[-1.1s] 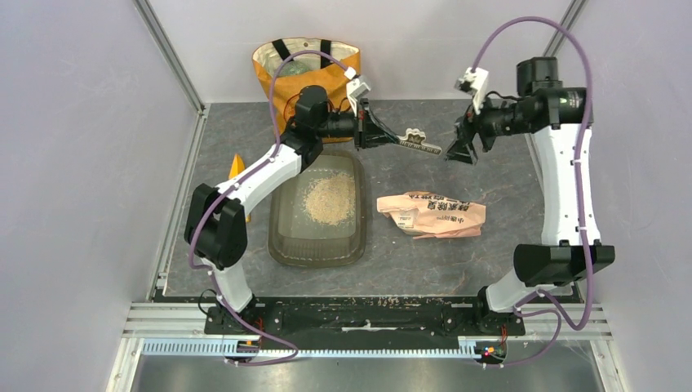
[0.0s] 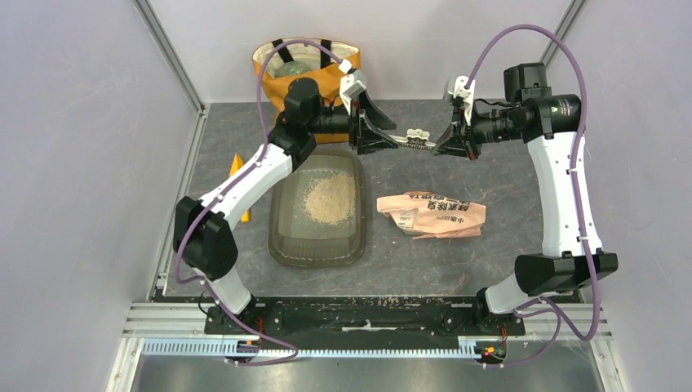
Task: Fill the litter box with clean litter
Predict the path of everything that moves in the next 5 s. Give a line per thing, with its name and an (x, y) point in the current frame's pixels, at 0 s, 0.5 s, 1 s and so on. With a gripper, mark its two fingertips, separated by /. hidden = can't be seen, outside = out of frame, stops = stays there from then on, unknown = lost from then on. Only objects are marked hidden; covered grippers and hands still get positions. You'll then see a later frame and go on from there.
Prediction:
long bag sealing clip: (413, 141) (411, 149) (408, 156) (400, 160) (383, 167) (383, 181) (393, 190) (401, 196) (409, 195) stops
robot's left gripper: (396, 126)/(398, 144) (406, 135)/(407, 162) (414, 147)/(414, 163) (412, 153)/(412, 153) (386, 163)/(386, 163) (386, 175)/(386, 175) (396, 187)/(396, 187) (403, 193)/(403, 193) (403, 194)/(403, 204) (406, 185)/(407, 198) (409, 186)/(409, 190)
robot's right gripper: (432, 148)/(432, 148) (430, 157)/(430, 157) (429, 160)/(429, 160) (428, 169)/(431, 151) (439, 187)/(444, 165) (446, 208)/(448, 199) (449, 205)/(449, 205) stops

